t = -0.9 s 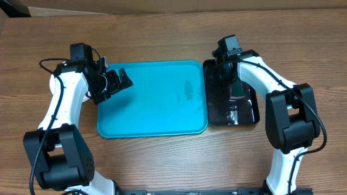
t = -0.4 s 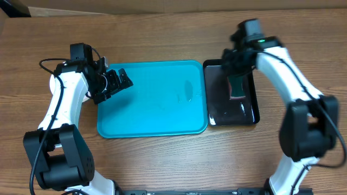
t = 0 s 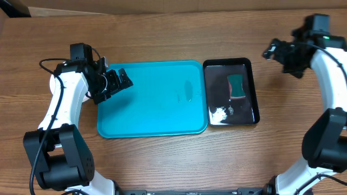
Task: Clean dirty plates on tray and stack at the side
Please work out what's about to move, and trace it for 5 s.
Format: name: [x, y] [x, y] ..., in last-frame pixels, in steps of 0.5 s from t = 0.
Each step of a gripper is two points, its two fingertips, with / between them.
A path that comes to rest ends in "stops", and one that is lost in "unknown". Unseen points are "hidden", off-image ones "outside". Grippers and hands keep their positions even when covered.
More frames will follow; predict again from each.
robot's right gripper: [264, 56]/[285, 69] [283, 57]/[304, 73] [283, 57]/[303, 73] [259, 43]/[284, 55] [276, 59]/[316, 53] [284, 107]/[323, 99] [255, 110]/[287, 101] [247, 113]/[275, 108] stops

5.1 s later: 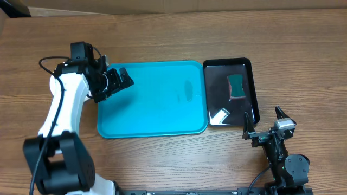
robot's left gripper: [111, 94]/[132, 83] [111, 80]/[141, 79] [101, 114]/[133, 119] [85, 110]/[122, 121] [91, 105]/[122, 109] [97, 116]/[124, 114] stops

